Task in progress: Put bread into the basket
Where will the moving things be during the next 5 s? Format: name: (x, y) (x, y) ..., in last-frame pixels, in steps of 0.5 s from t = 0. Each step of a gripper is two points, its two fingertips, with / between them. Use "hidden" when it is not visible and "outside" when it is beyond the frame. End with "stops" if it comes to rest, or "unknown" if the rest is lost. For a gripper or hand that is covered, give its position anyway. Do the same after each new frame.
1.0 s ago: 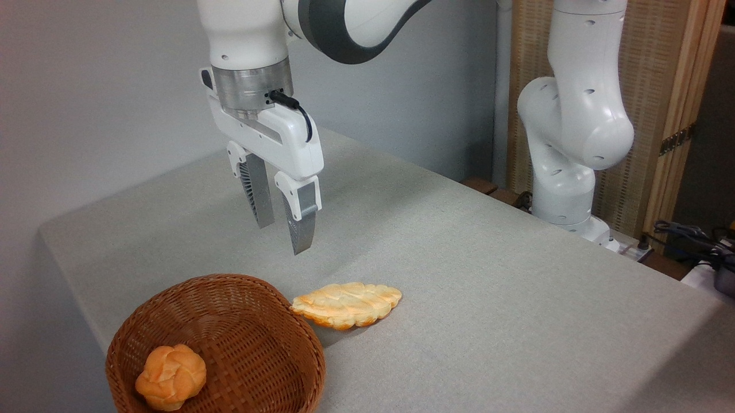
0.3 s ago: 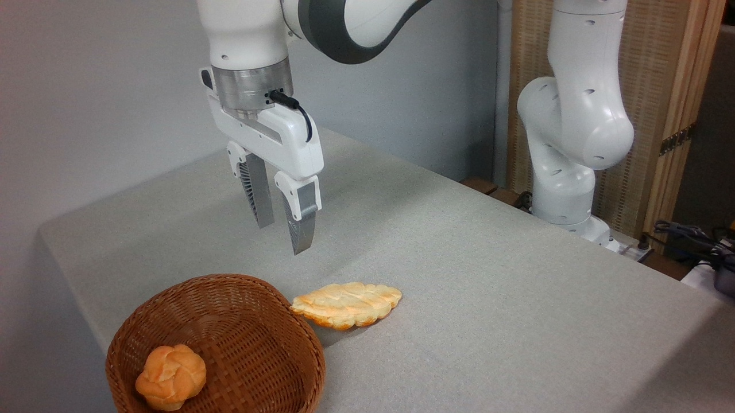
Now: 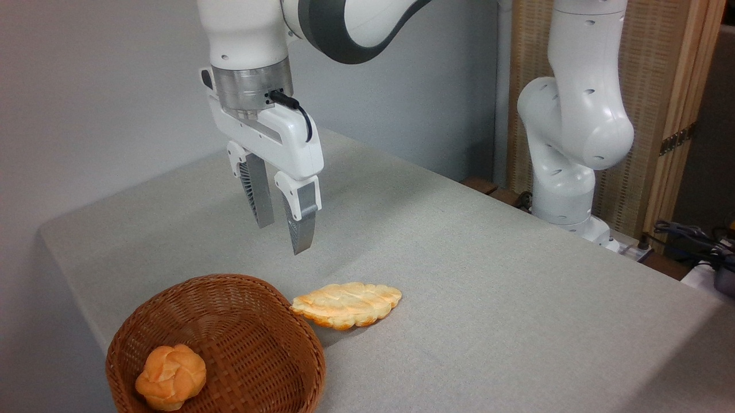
long pale braided bread: (347, 305) (347, 305) (347, 305) (347, 305) (346, 305) (346, 304) (346, 304) (312, 262) (232, 273) (211, 344) (214, 358)
robot gripper: (266, 225)/(302, 251) (265, 225)/(301, 250) (303, 244)/(335, 274) (319, 275)/(347, 304) (325, 290)/(351, 319) (326, 295)/(351, 326) (330, 301)/(346, 317) (299, 257)/(315, 272) (222, 267)/(235, 283) (210, 255)/(237, 294) (236, 235)/(265, 269)

